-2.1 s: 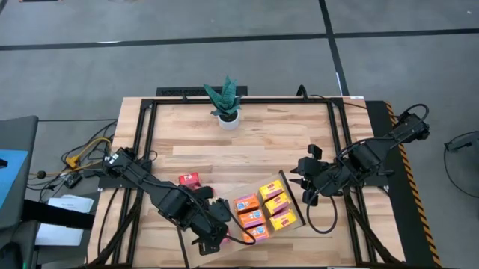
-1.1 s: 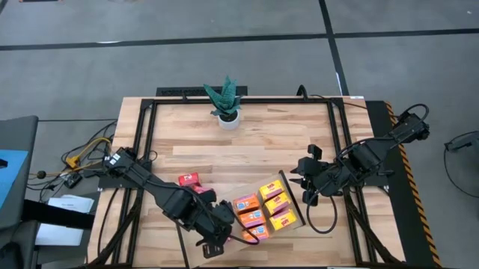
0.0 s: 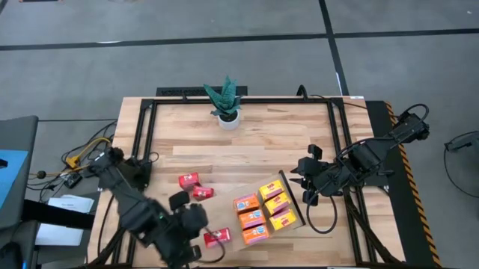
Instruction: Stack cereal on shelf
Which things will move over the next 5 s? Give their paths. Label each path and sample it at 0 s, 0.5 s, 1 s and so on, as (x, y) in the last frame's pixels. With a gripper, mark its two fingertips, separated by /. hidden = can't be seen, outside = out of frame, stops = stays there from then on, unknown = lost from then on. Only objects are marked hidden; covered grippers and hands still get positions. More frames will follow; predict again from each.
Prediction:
robot's left gripper: (204, 226)/(204, 226) (206, 228)/(206, 228) (210, 232)/(210, 232) (215, 234)/(215, 234) (220, 233)/(220, 233) (223, 233)/(223, 233) (224, 232)/(224, 232) (219, 217)/(221, 221) (209, 181)/(211, 188) (208, 172)/(209, 180) (183, 167)/(186, 175)

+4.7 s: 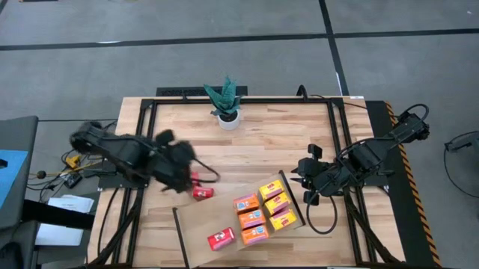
red cereal box: (189, 182) hidden hidden hidden hidden hidden hidden (195, 185) (203, 199) (208, 208) (211, 210)
robot's left gripper: (191, 158)/(194, 165) (186, 171)/(189, 183) (186, 171)/(188, 188) (188, 172)/(189, 190) (187, 174)/(188, 188) (188, 175)/(189, 184) (185, 171)/(186, 179) (188, 175)/(191, 183) (203, 200)/(204, 209) (207, 201)/(208, 210) (211, 203)/(212, 212)

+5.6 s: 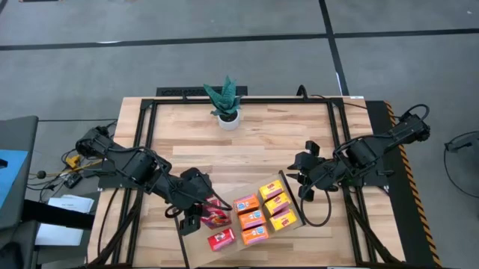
red cereal box: (215, 213) (215, 213) (215, 213) (215, 214) (212, 218) (210, 223) (210, 225) (210, 224) (212, 223) stops
robot's left gripper: (210, 205)/(211, 214) (209, 205)/(209, 212) (211, 208)/(212, 216) (211, 208)/(212, 216) (210, 206)/(211, 218) (208, 205)/(210, 216) (184, 213)/(186, 220) (191, 226)/(191, 227) (200, 233)/(200, 233) (195, 227)/(195, 227) (191, 187)/(192, 197)

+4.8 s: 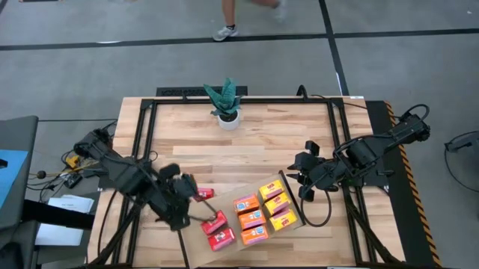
robot's left gripper: (191, 200)/(191, 203) (190, 176)/(189, 192) (193, 175)/(191, 189) (195, 179)/(191, 193) (197, 181)/(192, 195) (197, 185)/(192, 198) (200, 187)/(195, 200) (199, 187)/(196, 195) (196, 178)/(194, 185) (190, 179)/(189, 187) (202, 200)/(201, 209)

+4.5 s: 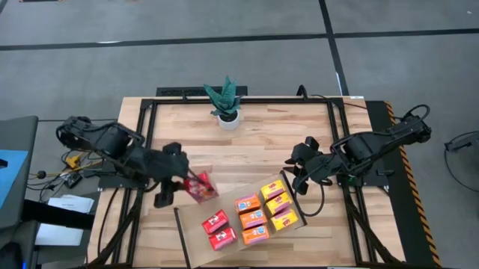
red cereal box: (201, 188) (204, 194) (207, 201) (210, 208) stops
robot's left gripper: (190, 179)/(189, 187) (202, 200)/(201, 209) (204, 201)/(204, 210) (204, 202)/(203, 212) (204, 200)/(203, 214) (201, 199)/(201, 213) (194, 180)/(196, 195) (197, 189)/(200, 203) (201, 190)/(204, 204) (191, 187)/(194, 201) (200, 189)/(203, 203)

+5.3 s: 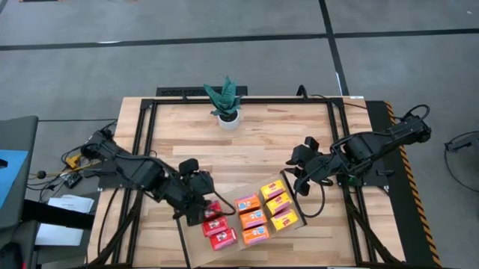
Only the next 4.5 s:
robot's left gripper: (209, 188)/(211, 202) (210, 183)/(212, 197) (191, 198)/(193, 207) (196, 210)/(197, 214) (195, 215)/(195, 217) (201, 226)/(201, 227) (205, 227)/(205, 227) (195, 232)/(195, 232) (197, 216)/(197, 216) (168, 163)/(168, 163)
robot's right gripper: (284, 169)/(286, 163) (285, 170)/(287, 164) (285, 170)/(287, 164) (285, 170)/(287, 164) (285, 170)/(287, 164) (285, 170)/(287, 164) (285, 170)/(287, 164) (282, 170)/(283, 163) (291, 148)/(292, 140) (314, 132)/(313, 125)

